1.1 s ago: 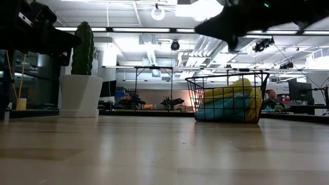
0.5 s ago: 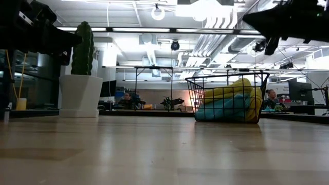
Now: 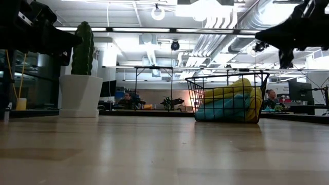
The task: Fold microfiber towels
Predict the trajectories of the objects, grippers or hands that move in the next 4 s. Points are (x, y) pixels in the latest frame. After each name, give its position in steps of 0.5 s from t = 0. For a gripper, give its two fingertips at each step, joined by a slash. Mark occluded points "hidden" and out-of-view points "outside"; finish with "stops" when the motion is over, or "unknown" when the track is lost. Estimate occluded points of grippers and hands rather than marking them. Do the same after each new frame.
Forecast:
robot's right gripper: (253, 34)/(253, 34) (261, 43)/(261, 43) (258, 44)/(258, 44) (255, 48)/(255, 48) stops

